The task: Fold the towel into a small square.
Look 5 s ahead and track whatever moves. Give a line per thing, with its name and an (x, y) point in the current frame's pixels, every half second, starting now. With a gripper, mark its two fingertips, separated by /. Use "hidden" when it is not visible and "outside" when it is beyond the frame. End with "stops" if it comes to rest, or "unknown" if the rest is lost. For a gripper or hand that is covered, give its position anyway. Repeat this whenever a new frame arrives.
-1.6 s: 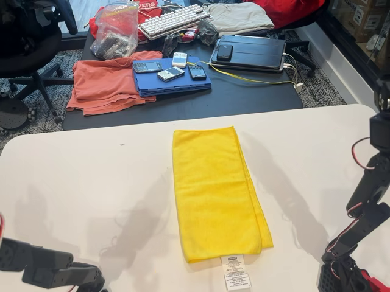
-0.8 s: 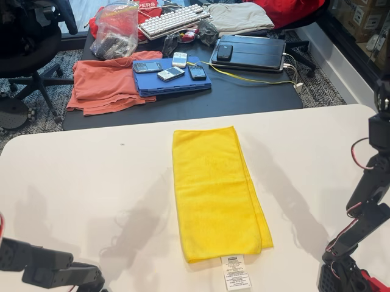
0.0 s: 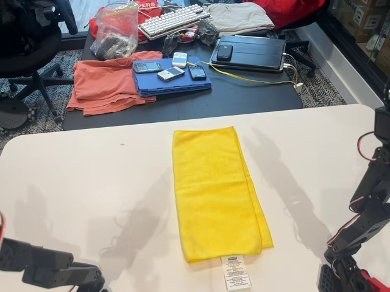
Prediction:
yellow towel: (216, 195) (216, 195) (216, 195) (216, 195) (216, 195) (216, 195) (216, 195) (216, 195) (217, 195) (224, 211) (230, 225)
left gripper: outside outside outside (137, 105)/(133, 127) (167, 138)/(156, 157) (158, 137)/(149, 156) (168, 192)/(152, 204) (135, 163)/(124, 181) (130, 160)/(119, 179) (132, 156)/(121, 175) (134, 153)/(123, 171)
right gripper: outside outside outside (278, 100)/(289, 118) (289, 168)/(307, 176) (290, 184)/(309, 189) (283, 193)/(302, 196) (254, 243)/(273, 239) (250, 243)/(269, 242) (259, 268)/(269, 268) (265, 283)/(270, 284)

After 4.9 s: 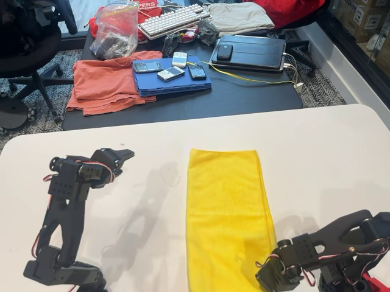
yellow towel: (230, 224) (231, 226) (232, 228) (234, 211) (235, 204) (236, 201) stops
left gripper: (134, 153)/(122, 172) (135, 153)/(123, 171) (136, 153)/(124, 171) (140, 158)/(127, 174) (139, 158)/(126, 174) (143, 159)/(129, 176) (148, 160)/(133, 177) (198, 173)/(181, 186) (254, 201)/(233, 208) (257, 226)/(233, 226) (262, 234)/(237, 231)
right gripper: (265, 288)/(270, 289) (266, 264)/(270, 265) (267, 240)/(270, 242) (266, 194)/(269, 196) (261, 177)/(265, 179) (248, 167)/(261, 175) (261, 138)/(278, 149) (302, 103)/(316, 119) (346, 107)/(355, 125) (349, 113)/(358, 129) (350, 110)/(358, 127)

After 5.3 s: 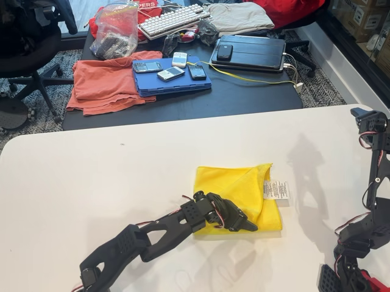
left gripper: (257, 229)/(235, 226) (260, 224)/(238, 223) (251, 208)/(240, 208) (240, 191)/(237, 193) (225, 178)/(222, 180) (215, 174)/(212, 175) (223, 175)/(205, 177) (202, 157)/(185, 164) (193, 146)/(177, 155) (208, 151)/(195, 160) (219, 168)/(212, 174)
right gripper: (351, 109)/(359, 127) (348, 109)/(356, 127) (348, 109)/(356, 127) (348, 112)/(357, 128) (350, 119)/(359, 135) (351, 121)/(360, 137) (350, 121)/(360, 137) (352, 122)/(361, 138) (344, 123)/(354, 140) (339, 122)/(349, 143) (348, 121)/(358, 142)

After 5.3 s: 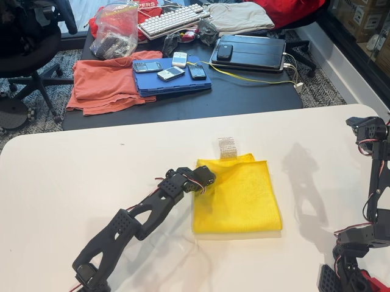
left gripper: (213, 181)/(209, 182) (212, 176)/(207, 178) (212, 171)/(206, 175) (211, 166)/(204, 172) (216, 156)/(208, 164) (140, 125)/(136, 131) (57, 78)/(56, 86) (21, 66)/(25, 72) outside outside outside
right gripper: (347, 121)/(356, 142) (347, 122)/(357, 143) (348, 123)/(358, 145) (349, 124)/(358, 146) (352, 125)/(361, 147) (333, 119)/(344, 141) (360, 50)/(361, 62) (331, 63)/(328, 69) (341, 54)/(337, 60) (351, 46)/(347, 51) (361, 37)/(356, 43)

